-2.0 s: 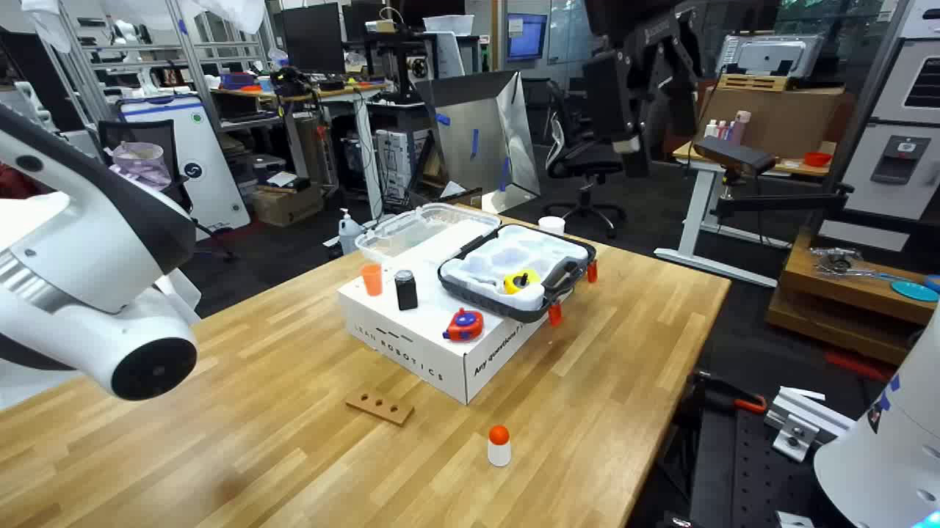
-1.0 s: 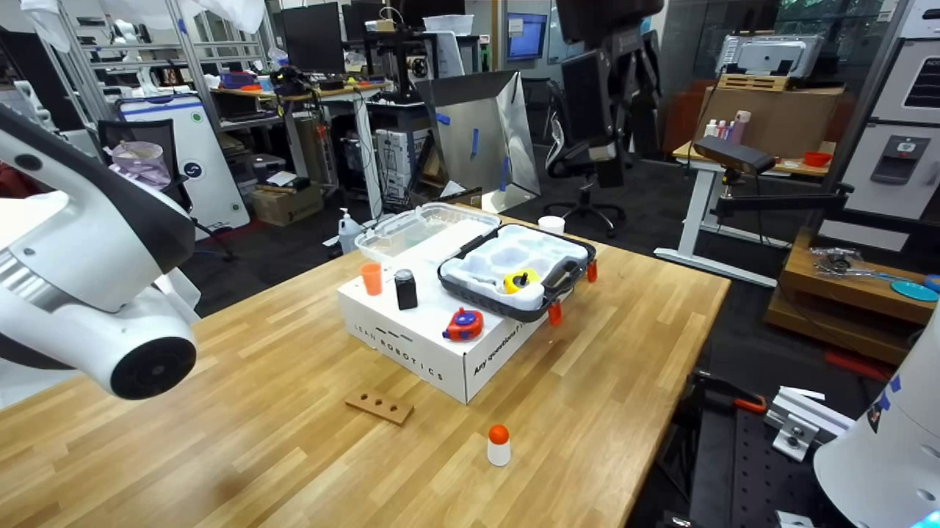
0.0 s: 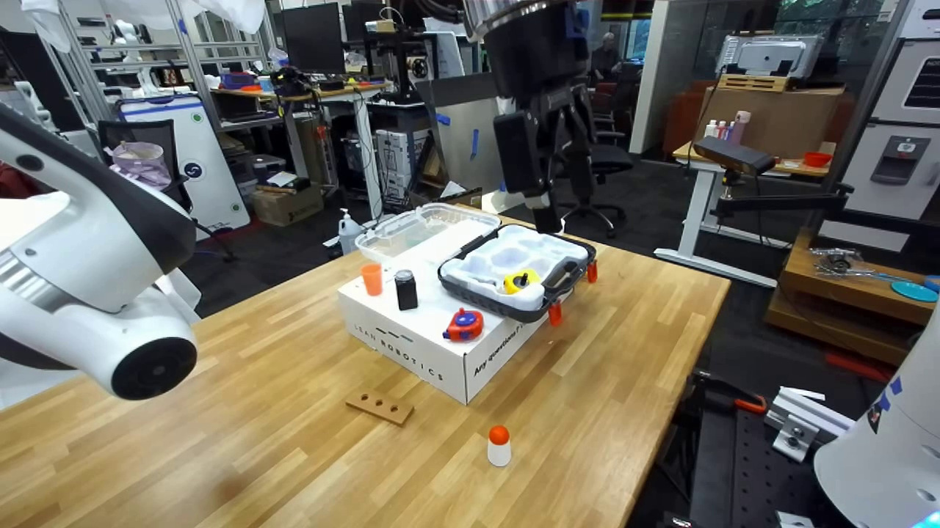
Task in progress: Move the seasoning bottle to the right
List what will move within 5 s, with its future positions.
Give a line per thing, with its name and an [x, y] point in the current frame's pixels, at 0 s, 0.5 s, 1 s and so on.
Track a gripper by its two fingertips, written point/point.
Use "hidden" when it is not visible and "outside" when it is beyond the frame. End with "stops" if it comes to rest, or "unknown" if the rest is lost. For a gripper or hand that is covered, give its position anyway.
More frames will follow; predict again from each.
gripper: [579, 194]/[550, 228] [525, 196]/[489, 222] [495, 229]/[460, 263] [495, 226]/[460, 260] [487, 249]/[451, 283] [492, 317]/[457, 355] [498, 334]/[463, 374] [504, 348]/[470, 389] [511, 389]/[479, 432] [512, 399]/[480, 441] [510, 398]/[476, 439]

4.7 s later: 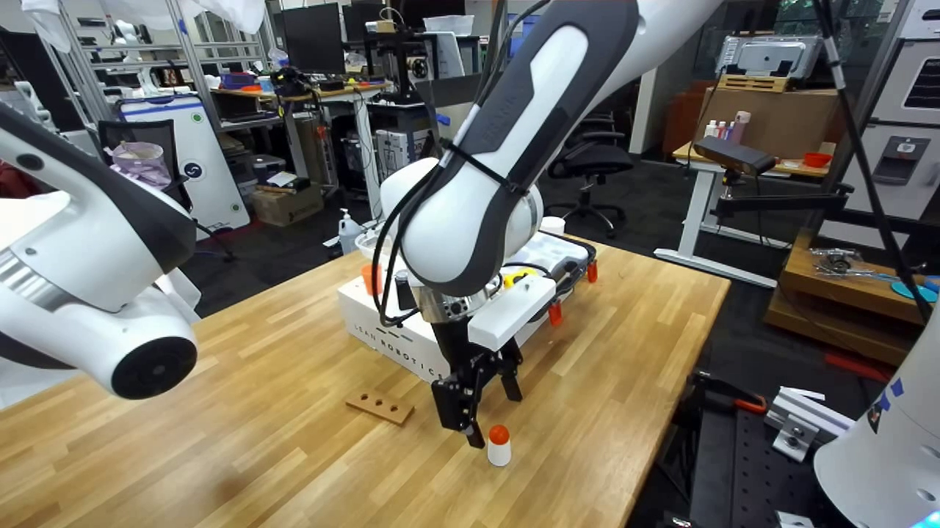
white seasoning bottle with orange cap: [499, 446] [499, 446] [499, 446] [499, 446] [499, 446] [499, 446] [500, 440] [511, 419] [537, 388] [567, 356] [589, 335]
gripper: [512, 399]/[480, 441] [503, 396]/[469, 435] [506, 411]/[473, 449] [508, 419]/[474, 458] [516, 426]/[483, 464] [511, 440]/[491, 463] [507, 443]/[494, 458] [516, 419]/[502, 434] [545, 383]/[532, 397] [572, 358]/[555, 369] [604, 336]/[584, 341]

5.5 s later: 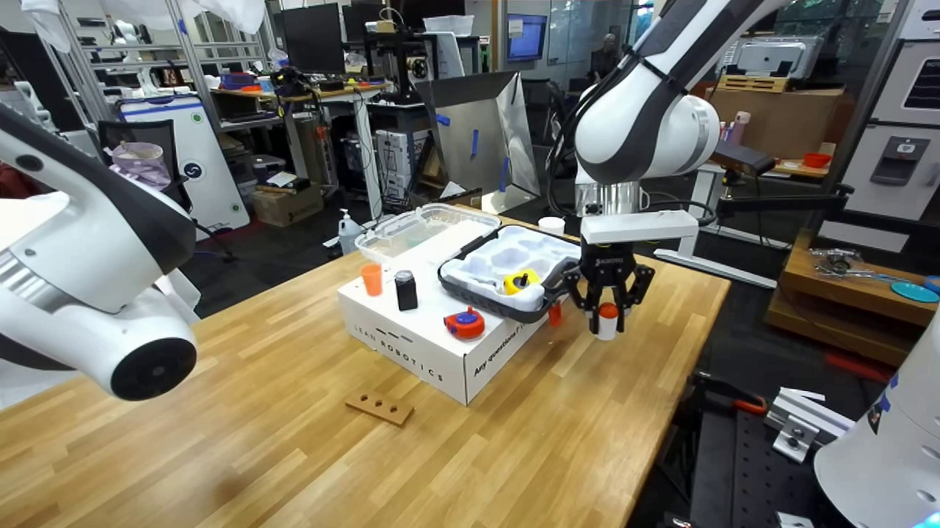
white seasoning bottle with orange cap: [607, 321] [608, 301] [610, 281] [611, 262] [618, 258] [624, 254] [607, 241] [597, 224] [596, 217] [595, 219] [590, 226]
gripper: [617, 327]/[596, 329] [616, 327]/[595, 329] [604, 293]/[584, 292] [623, 271]/[604, 267] [637, 262]/[619, 258] [636, 262]/[619, 257] [618, 253]/[602, 248] [604, 233]/[592, 227] [603, 224]/[593, 219] [602, 225]/[592, 220] [592, 244]/[582, 239]

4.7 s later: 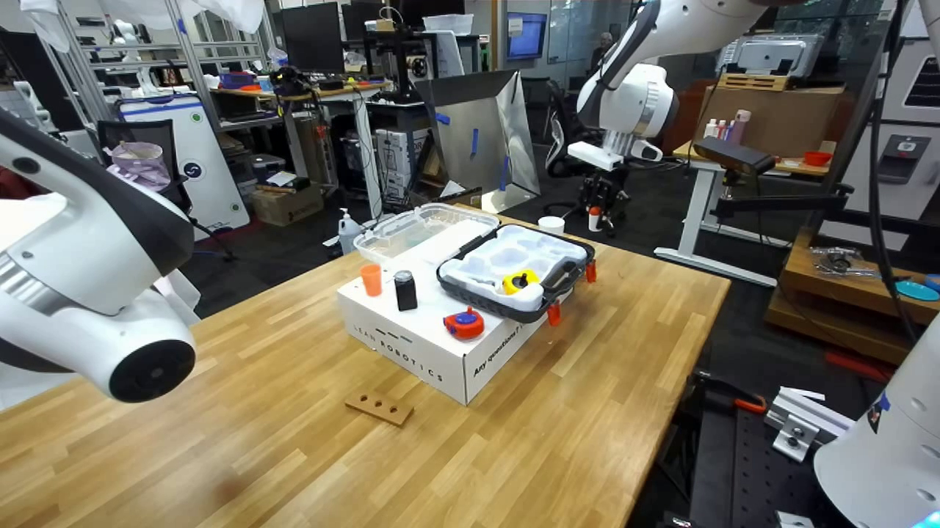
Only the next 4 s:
white seasoning bottle with orange cap: [595, 220] [587, 229] [580, 238] [579, 242] [580, 246] [585, 250] [590, 253] stops
gripper: [601, 227]/[592, 221] [587, 248]/[578, 243] [585, 246]/[576, 241] [589, 251]/[580, 247] [587, 254]/[578, 250] [591, 254]/[572, 245] [591, 252]/[569, 243] [608, 239]/[583, 230] [625, 238]/[596, 229]

